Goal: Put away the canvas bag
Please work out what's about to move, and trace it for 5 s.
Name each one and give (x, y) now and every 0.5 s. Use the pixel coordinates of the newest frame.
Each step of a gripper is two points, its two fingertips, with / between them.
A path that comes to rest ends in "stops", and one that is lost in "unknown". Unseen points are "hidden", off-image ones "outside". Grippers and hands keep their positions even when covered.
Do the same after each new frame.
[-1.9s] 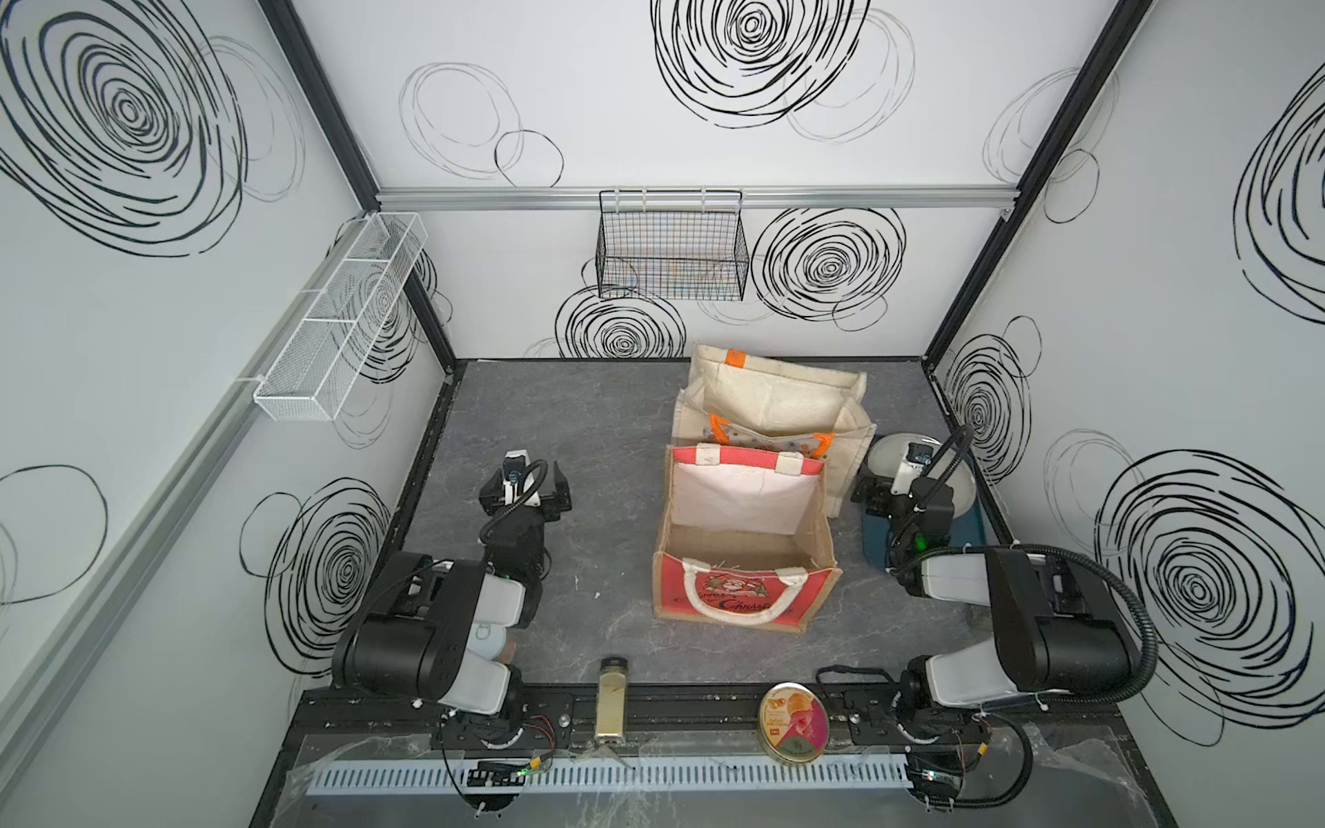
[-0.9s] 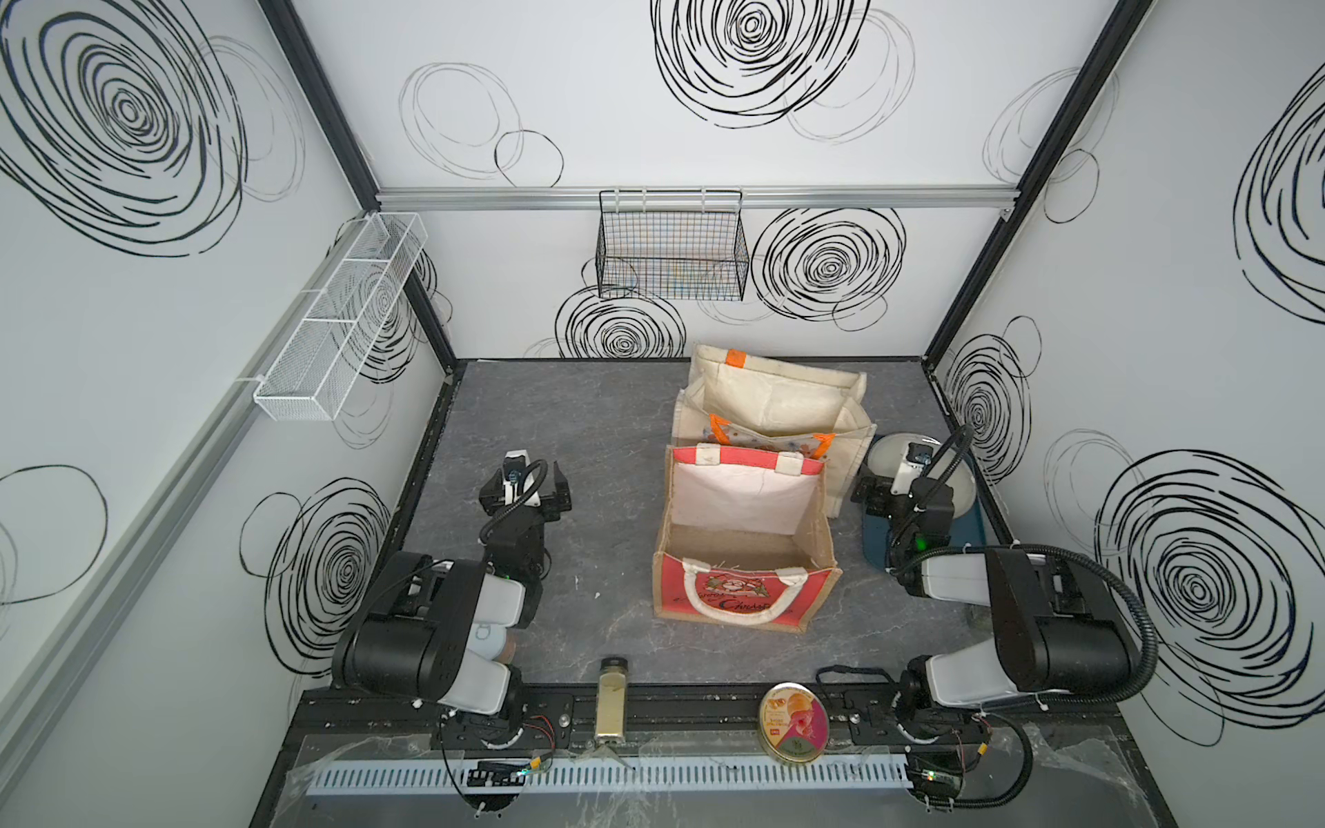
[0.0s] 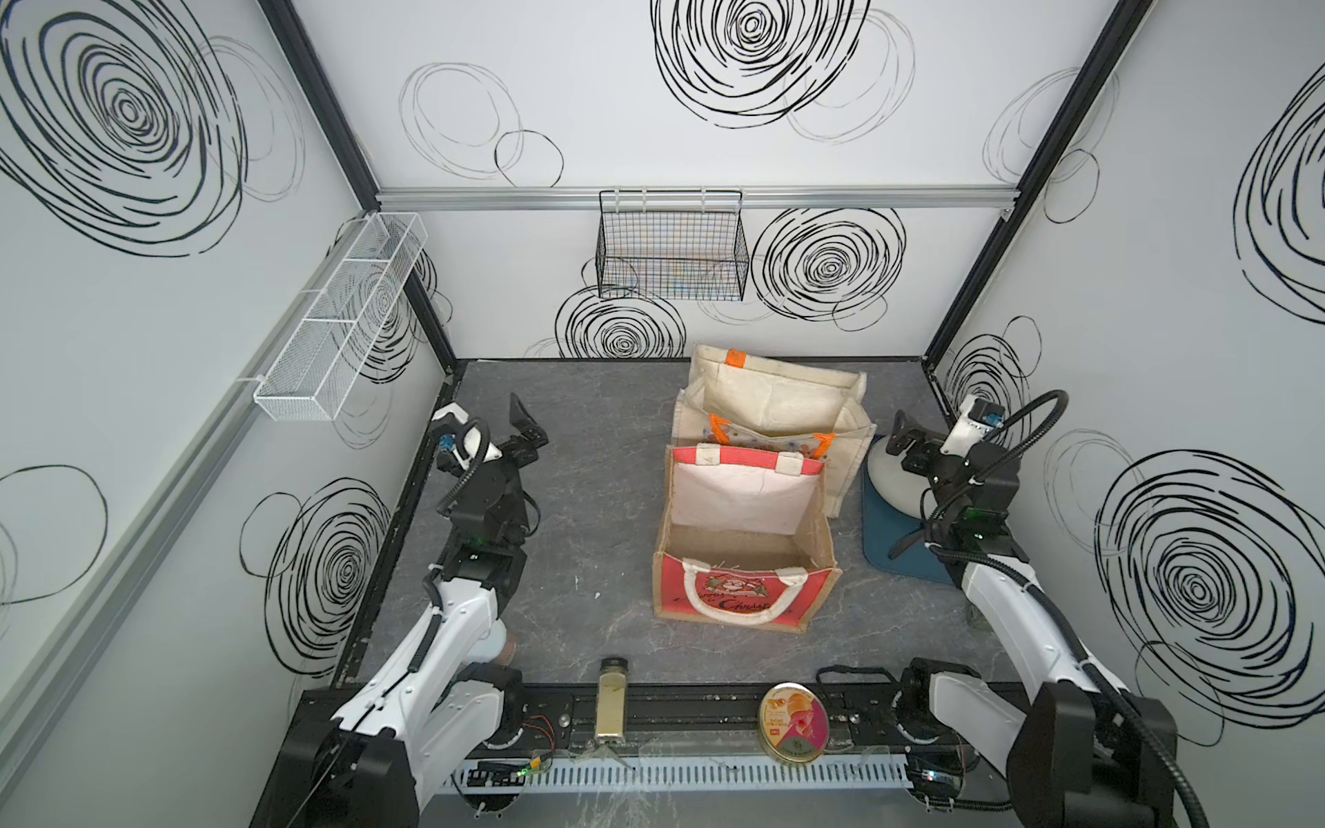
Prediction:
robot's left gripper: (463, 421)/(515, 396) (581, 400)/(628, 404) (636, 462)/(674, 478) (624, 471)/(649, 479) (651, 493)/(675, 512) (682, 511)/(706, 548) (702, 523)/(714, 545) (710, 523)/(716, 536) (671, 435)/(689, 460) (673, 430)/(682, 461) (712, 468)/(713, 490)
robot's right gripper: (898, 413)/(948, 429) (778, 385)/(825, 364) (666, 524)/(690, 475) (674, 578)/(688, 539) (712, 572)/(717, 559) (716, 535)/(718, 530) (725, 546)/(733, 528) (729, 533)/(734, 521) stops

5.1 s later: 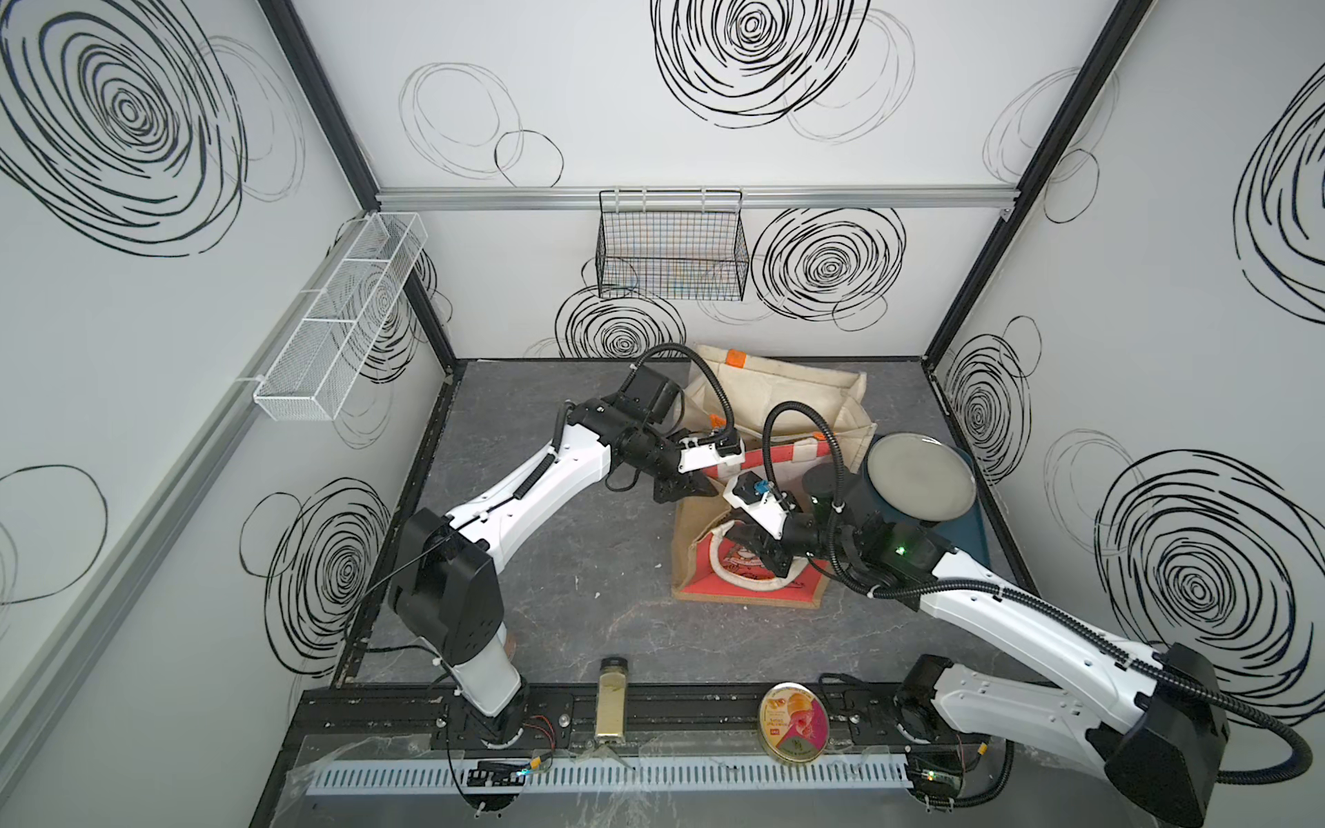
red Christmas canvas bag: (754, 524) (752, 524) (744, 524) (739, 524) (739, 522) (739, 523) (739, 527) (723, 527) (713, 524) (718, 525) (742, 533)
robot's left gripper: (716, 480)/(717, 492) (709, 485)/(713, 502) (697, 481)/(705, 498) (699, 484)/(704, 491) (689, 472)/(703, 487) (695, 493)/(704, 506) (694, 495)/(696, 499) (671, 492)/(673, 497) (664, 491)/(666, 495) (669, 488)/(673, 498) (689, 479)/(702, 510)
robot's right gripper: (724, 532)/(728, 521) (725, 522)/(735, 505) (717, 518)/(739, 487) (711, 506)/(734, 476) (714, 500)/(740, 471) (715, 502)/(739, 474) (720, 483)/(753, 444) (695, 490)/(714, 452) (697, 489)/(703, 474) (704, 480)/(706, 476) (714, 481)/(716, 478)

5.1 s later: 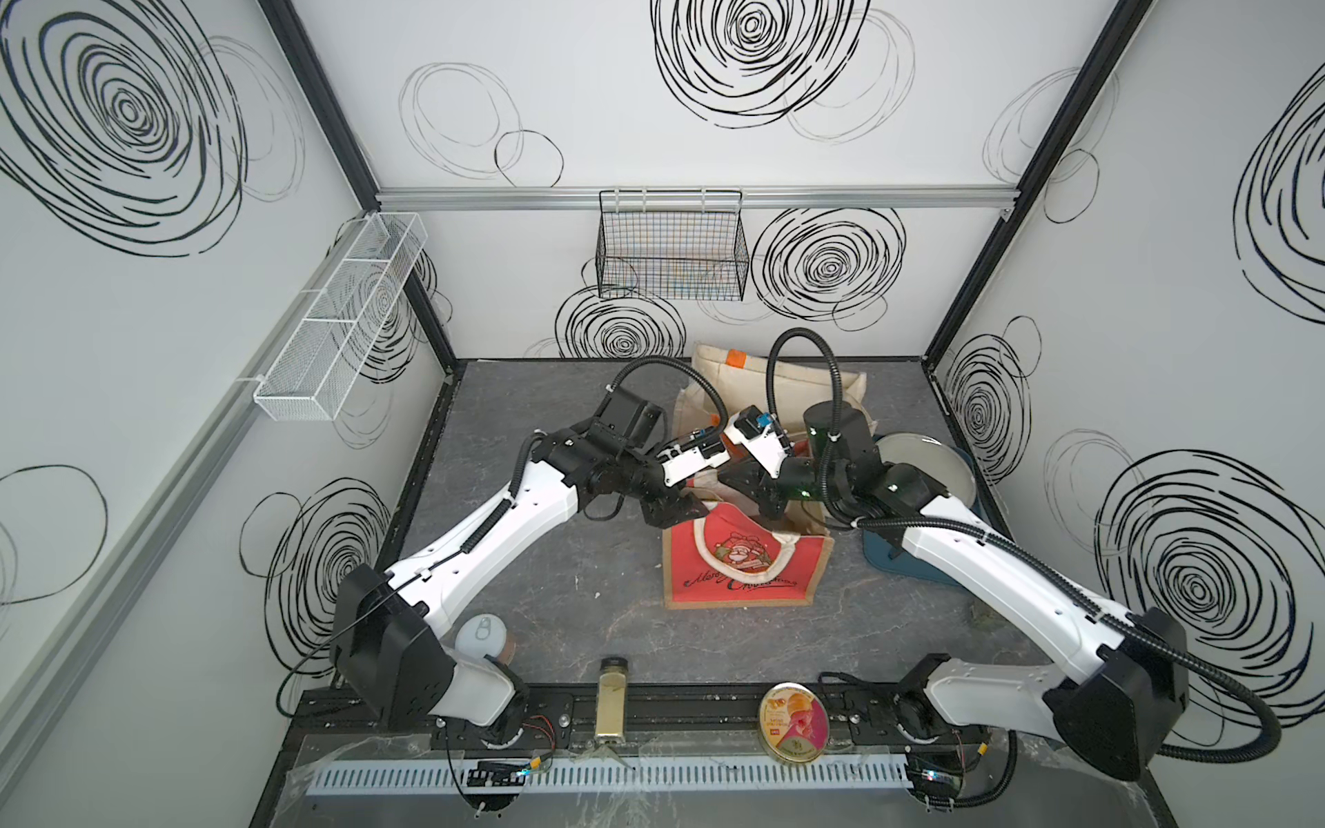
red Christmas canvas bag: (745, 534) (739, 529) (727, 529) (723, 535) (712, 534) (712, 526) (711, 534) stops
robot's left gripper: (697, 482)/(707, 510) (693, 488)/(694, 491) (685, 489)/(687, 494) (680, 495)/(681, 500) (670, 492)/(672, 496) (670, 491)/(672, 496) (694, 459)/(711, 513) (697, 477)/(713, 522) (695, 494)/(697, 499) stops
robot's right gripper: (719, 477)/(721, 474) (750, 480)/(784, 447) (741, 515)/(777, 474) (696, 491)/(714, 450) (696, 517)/(714, 475) (712, 506)/(718, 496) (711, 508)/(711, 506) (714, 502)/(715, 501) (702, 497)/(724, 469) (762, 514)/(802, 485) (733, 526)/(759, 499)

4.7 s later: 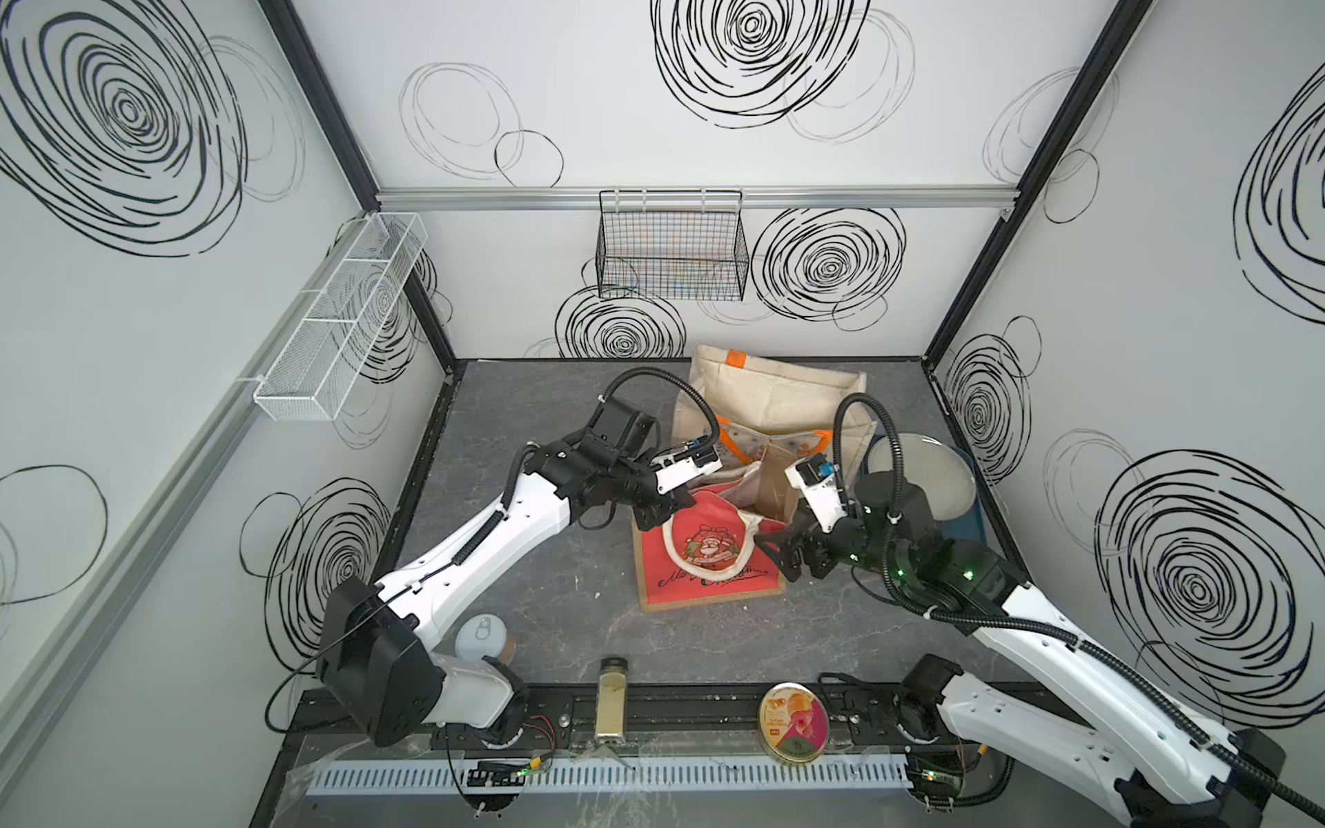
red Christmas canvas bag: (712, 540) (703, 543) (696, 546) (694, 548) (683, 548) (675, 550) (672, 549) (672, 549) (673, 549) (658, 546) (645, 544)
robot's left gripper: (693, 496)/(694, 501) (690, 501)/(692, 507) (704, 472)/(717, 519) (730, 484)/(735, 508) (711, 495)/(711, 497) (704, 502)/(704, 504) (699, 496)/(700, 499) (716, 474)/(723, 518) (726, 491)/(727, 495) (697, 474)/(700, 483) (711, 485)/(712, 491)
robot's right gripper: (755, 538)/(793, 506) (733, 523)/(744, 507) (727, 520)/(729, 517) (737, 523)/(749, 506) (745, 532)/(770, 499) (731, 517)/(748, 480) (725, 507)/(726, 505) (723, 508)/(724, 505) (722, 514)/(728, 492) (706, 508)/(707, 507) (695, 520)/(702, 498)

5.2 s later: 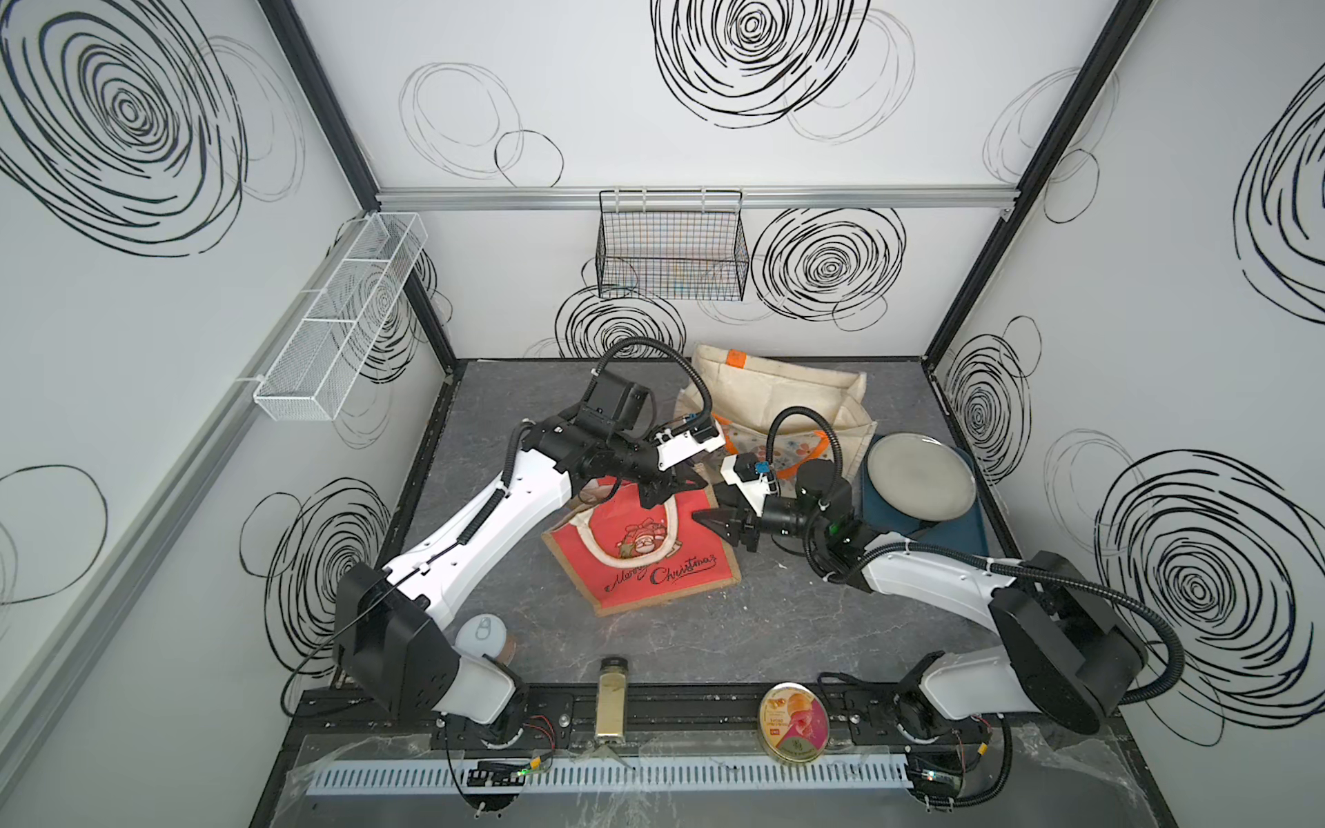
robot's left gripper: (705, 478)/(707, 483) (694, 474)/(696, 479) (689, 472)/(690, 477) (689, 474)/(690, 480) (691, 474)/(692, 480) (686, 470)/(687, 476) (688, 474)/(689, 479) (685, 474)/(686, 479) (686, 475)/(686, 480) (676, 469)/(677, 474) (671, 465)/(673, 470)
robot's right gripper: (692, 516)/(699, 495) (683, 514)/(691, 492) (681, 520)/(697, 489) (722, 557)/(748, 530) (694, 553)/(709, 529) (691, 553)/(703, 531) (720, 539)/(749, 502) (695, 508)/(710, 471) (689, 529)/(696, 496) (674, 525)/(682, 500) (678, 549)/(685, 532)

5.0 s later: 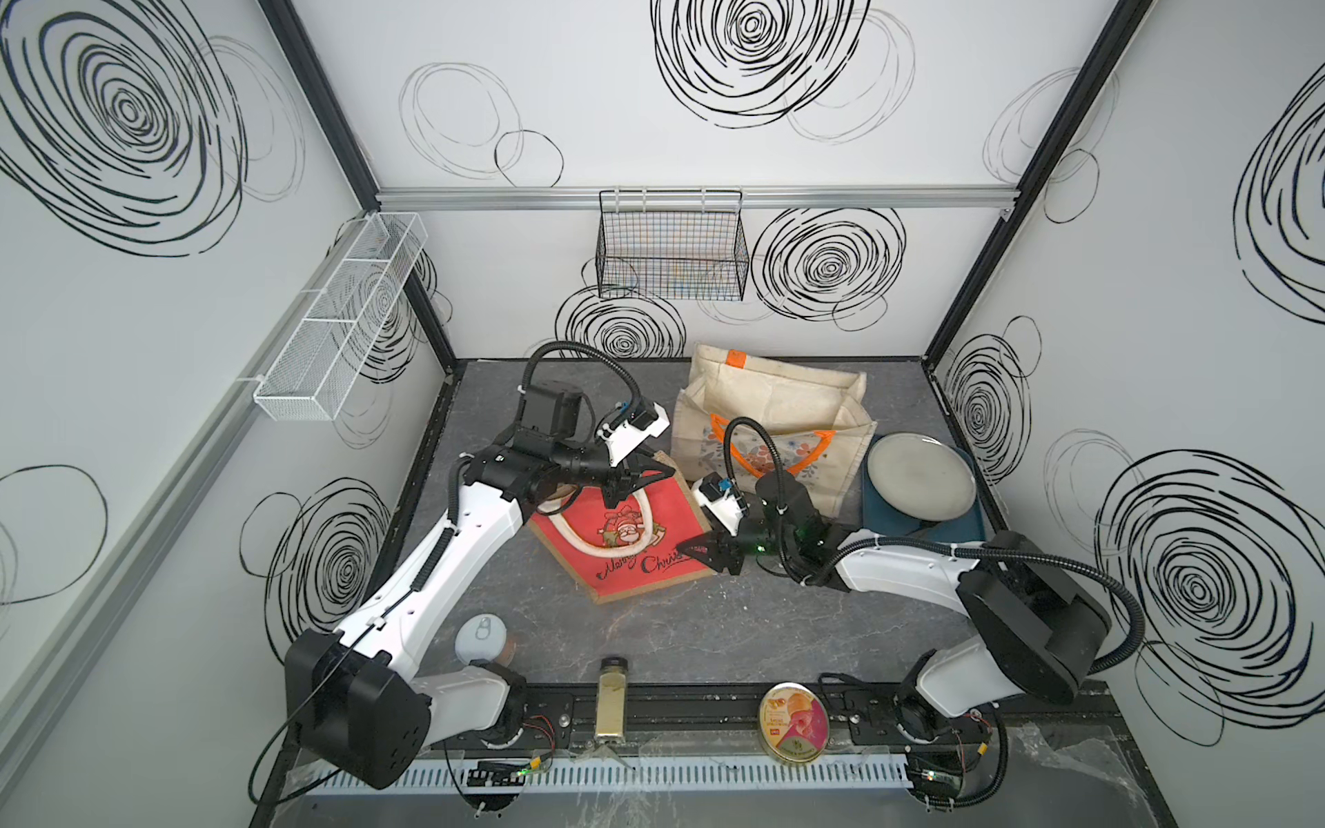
red Christmas canvas bag: (621, 528) (623, 522) (617, 517) (609, 509) (620, 498) (626, 485) (619, 484) (610, 477) (582, 445) (556, 463) (573, 524)
robot's left gripper: (671, 465)/(673, 470) (671, 459)/(673, 463) (610, 389)/(657, 421) (459, 427)/(493, 407) (490, 491)/(506, 473) (564, 492)/(577, 491) (560, 488)/(571, 486) (557, 490)/(571, 486) (524, 440)/(525, 440) (511, 485)/(515, 482) (500, 519)/(524, 500)
robot's right gripper: (678, 549)/(685, 532) (679, 545)/(686, 534) (672, 544)/(673, 542) (672, 542)/(673, 539) (680, 532)/(681, 530) (674, 521)/(675, 520) (669, 522)/(670, 520) (668, 516)/(669, 514) (625, 469)/(627, 468) (584, 507)/(586, 507) (615, 561)/(637, 561)

